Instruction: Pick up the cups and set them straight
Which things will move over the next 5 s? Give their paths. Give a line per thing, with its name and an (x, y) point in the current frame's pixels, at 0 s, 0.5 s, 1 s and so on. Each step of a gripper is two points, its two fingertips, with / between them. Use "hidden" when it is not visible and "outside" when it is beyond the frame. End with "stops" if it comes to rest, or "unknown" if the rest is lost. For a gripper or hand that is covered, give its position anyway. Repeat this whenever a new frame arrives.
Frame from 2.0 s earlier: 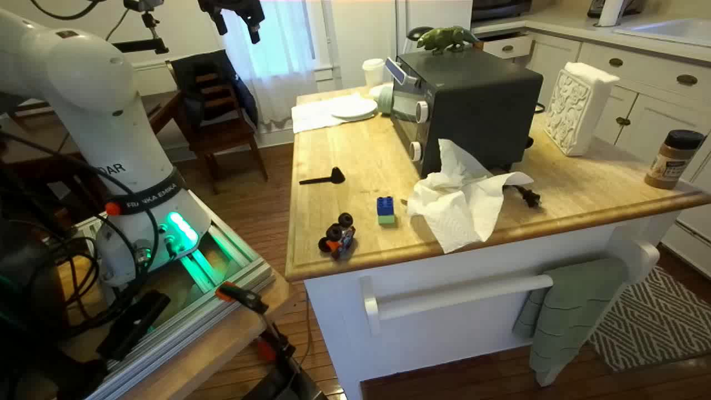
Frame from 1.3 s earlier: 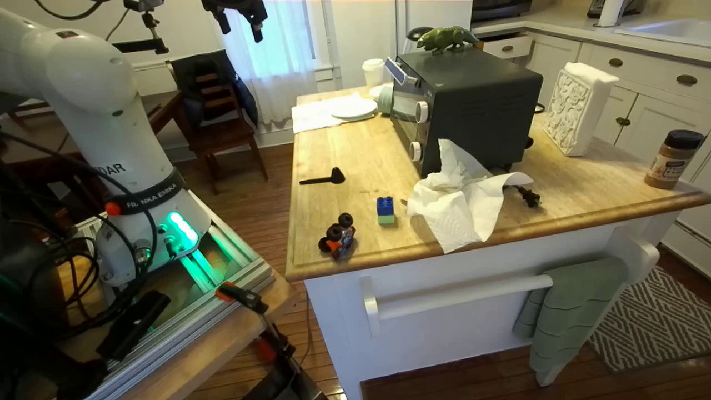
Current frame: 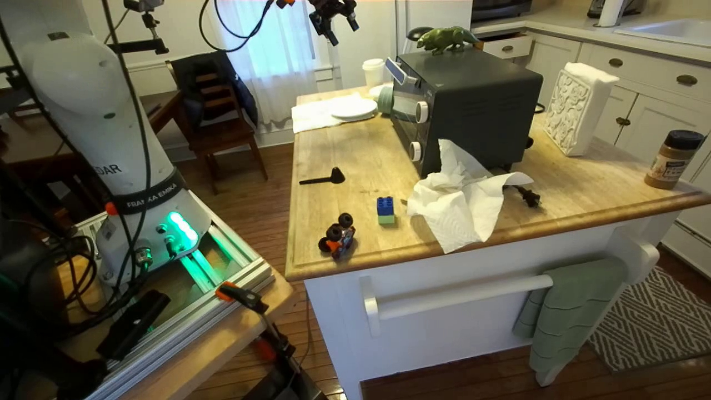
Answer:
green plastic cup: (401, 98) (401, 98) (401, 98) (401, 98) (401, 98) (401, 98) (401, 98) (404, 99) (405, 96) (400, 85) (388, 77)
gripper: (356, 29)/(338, 43) (364, 40)/(349, 58) (377, 49)/(362, 68) (378, 49)/(364, 68) (375, 62)/(367, 83) (384, 70)/(377, 91) (393, 75)/(388, 94) (399, 84)/(397, 92) (404, 80)/(403, 82) (401, 63)/(400, 65) (394, 50)/(392, 53)

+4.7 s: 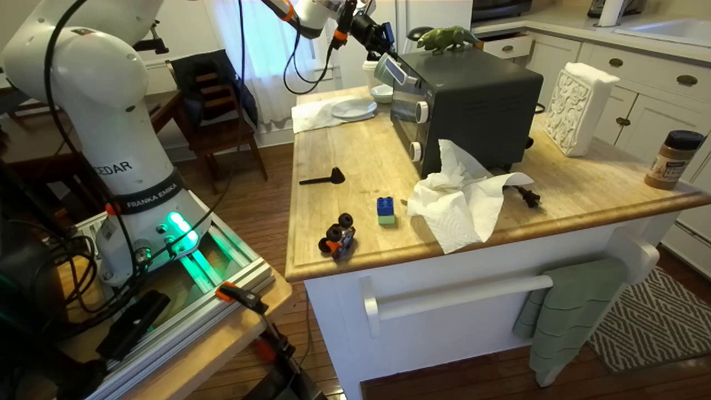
green plastic cup: (398, 81) (384, 76) (373, 73) (373, 77) (375, 80) (382, 78) (392, 77) hidden hidden hidden hidden
gripper: (398, 57)/(396, 59) (392, 51)/(390, 53) (378, 56)/(375, 57) (383, 63)/(381, 64) (383, 66)/(381, 66) (384, 67)/(383, 67) (399, 65)/(398, 65) (406, 67)/(405, 67) (408, 70)/(408, 70) stops

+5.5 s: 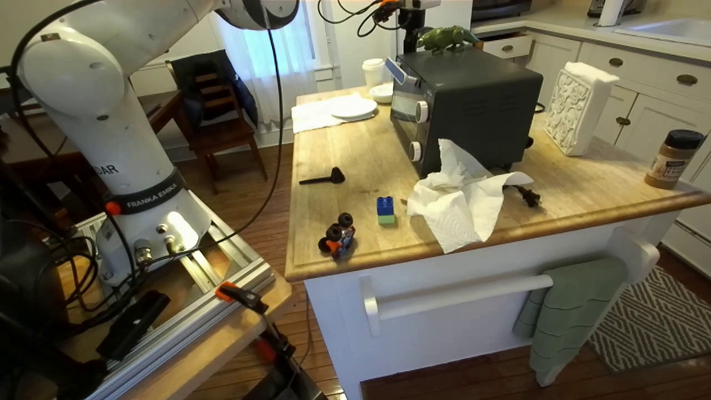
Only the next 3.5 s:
gripper: (409, 72)/(412, 65) (413, 54)/(411, 45) (417, 34)/(404, 29) (422, 26)/(401, 26) (417, 33)/(392, 33) (394, 41)/(370, 38) (375, 44)/(355, 37) (375, 51)/(359, 43)

